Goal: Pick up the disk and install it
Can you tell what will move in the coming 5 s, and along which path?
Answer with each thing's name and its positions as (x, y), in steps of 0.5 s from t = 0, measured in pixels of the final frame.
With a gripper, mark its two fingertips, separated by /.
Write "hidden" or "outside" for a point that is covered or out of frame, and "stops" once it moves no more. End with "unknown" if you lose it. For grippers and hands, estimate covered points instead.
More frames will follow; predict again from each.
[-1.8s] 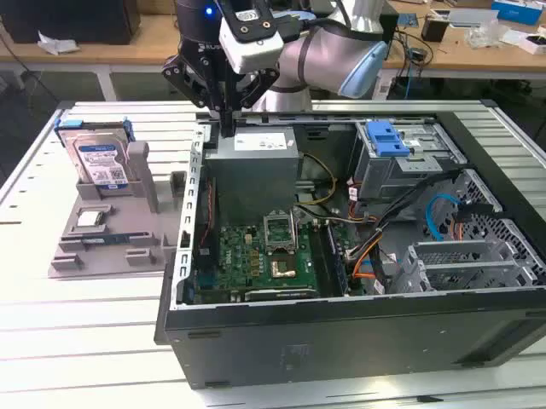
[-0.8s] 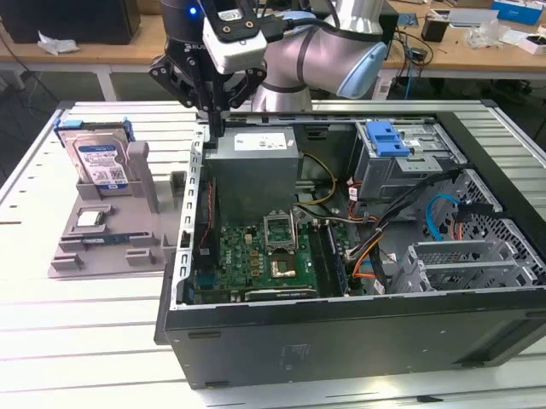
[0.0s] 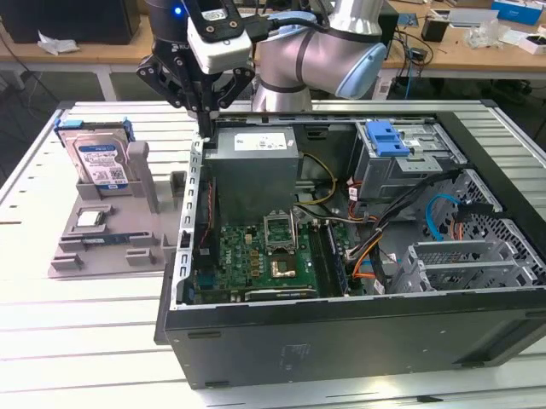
black two-finger gripper: (203, 137)/(209, 136) (196, 137)/(202, 136) (188, 137)/(195, 136) (181, 137)/(187, 136) (173, 137)/(180, 136) (166, 137)/(173, 137) (159, 138)/(166, 137) (152, 138)/(159, 137) (145, 138)/(152, 137) (138, 138)/(145, 137) (131, 138)/(137, 137)

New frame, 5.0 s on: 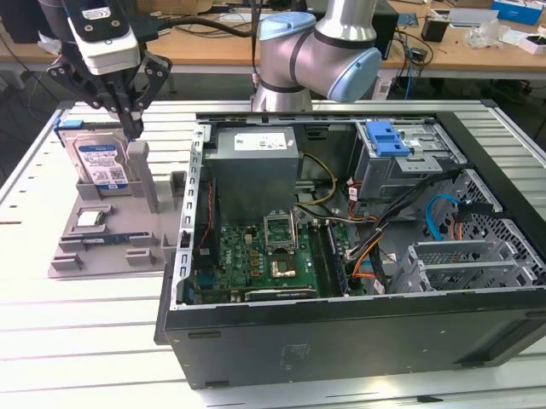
black two-finger gripper: (131, 138)/(137, 137) (118, 138)/(125, 137) (108, 138)/(115, 137) (102, 138)/(108, 137) (95, 139)/(102, 138) (88, 139)/(95, 138) (82, 139)/(89, 138) (70, 140)/(77, 139) (63, 140)/(69, 139) (57, 140)/(64, 139) (52, 137)/(58, 136)

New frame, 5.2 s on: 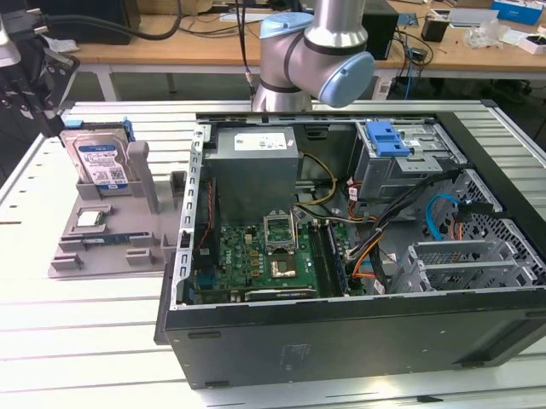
black two-finger gripper: (49, 136)/(55, 135) (48, 133)/(54, 132) (46, 131)/(52, 130) (44, 130)/(49, 129) (42, 126)/(48, 125) stops

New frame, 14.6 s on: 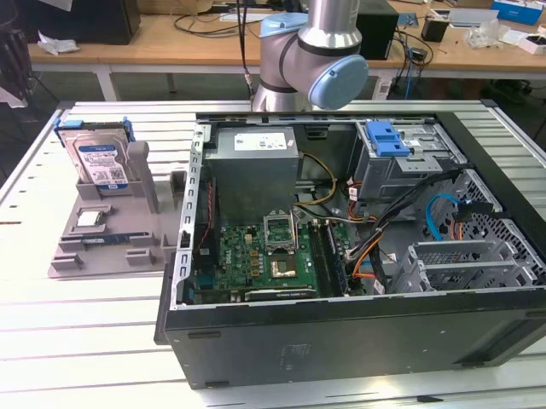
black two-finger gripper: (32, 122)/(35, 118) (28, 126)/(37, 112) (26, 130)/(39, 108) (26, 130)/(39, 108) (25, 130)/(40, 108) (25, 129)/(41, 108) (28, 127)/(43, 106) (30, 126)/(46, 104) (33, 124)/(48, 103) (37, 122)/(52, 101) (44, 118)/(58, 97)

